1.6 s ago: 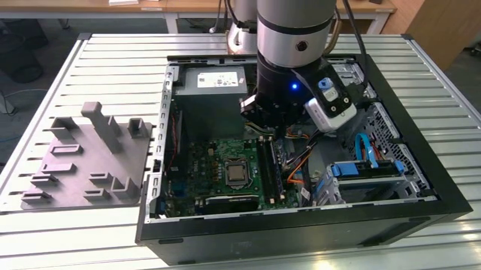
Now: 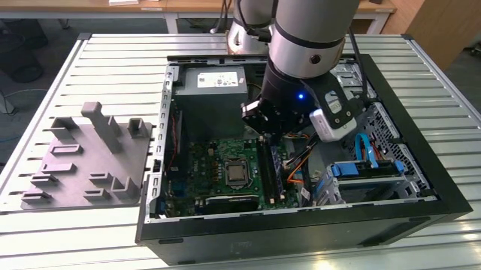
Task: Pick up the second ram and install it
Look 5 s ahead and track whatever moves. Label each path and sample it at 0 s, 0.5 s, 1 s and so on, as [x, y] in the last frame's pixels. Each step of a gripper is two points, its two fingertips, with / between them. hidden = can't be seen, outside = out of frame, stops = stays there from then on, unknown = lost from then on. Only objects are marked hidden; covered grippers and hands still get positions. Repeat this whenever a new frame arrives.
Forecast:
RAM stick: [276, 156] [276, 157] [276, 158] [276, 158] [275, 160] [275, 162] [274, 164] [274, 167] stops
gripper: [274, 144]/[272, 144] [275, 145]/[273, 146] [275, 146]/[273, 146] [275, 147]/[273, 147] [275, 149]/[273, 149] [274, 151]/[272, 151] [274, 154]/[272, 154] [274, 161]/[272, 161] [273, 163]/[271, 163] stops

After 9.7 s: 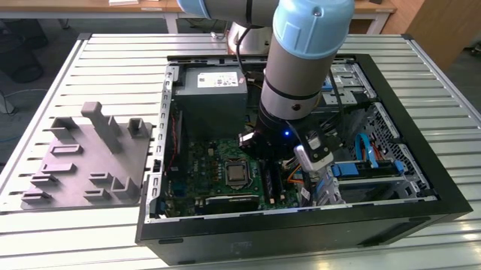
gripper: [269, 167]/[268, 167] [270, 166]/[268, 166] [270, 166]/[268, 166] [270, 166]/[268, 167] [270, 167]/[268, 167] [270, 168]/[268, 168] [270, 168]/[268, 168] [270, 168]/[268, 168] [271, 168]/[266, 168] [273, 163]/[267, 163] [273, 158]/[269, 158]

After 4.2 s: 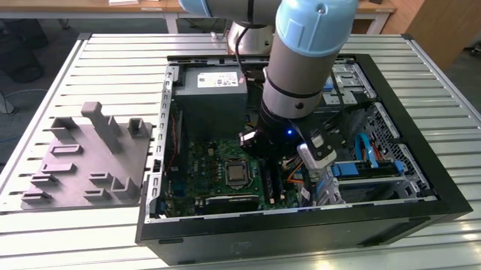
gripper: [272, 166]/[266, 167] [273, 160]/[268, 161] [271, 156]/[271, 156] [272, 154]/[272, 154] [272, 154]/[272, 154] [272, 154]/[272, 154] [272, 154]/[272, 154] [271, 155]/[271, 155] [270, 154]/[270, 154] [268, 148]/[268, 148] [267, 145]/[267, 145]

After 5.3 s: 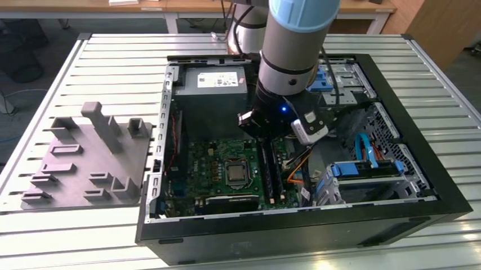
gripper: [266, 146]/[266, 146] [266, 147]/[266, 147] [266, 148]/[266, 148] [266, 148]/[266, 148] [266, 146]/[266, 146] [267, 148]/[267, 148] [268, 156]/[268, 156] [269, 164]/[269, 164] [269, 168]/[269, 168] [269, 173]/[269, 173] [270, 179]/[270, 179]

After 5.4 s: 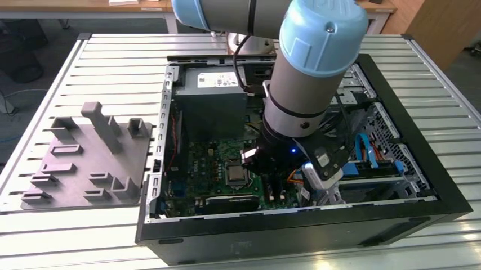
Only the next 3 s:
gripper: [270, 181]/[270, 181] [270, 182]/[270, 182] [271, 181]/[270, 181] [271, 179]/[271, 179] [271, 172]/[271, 172] [270, 164]/[270, 164] [269, 157]/[269, 157]

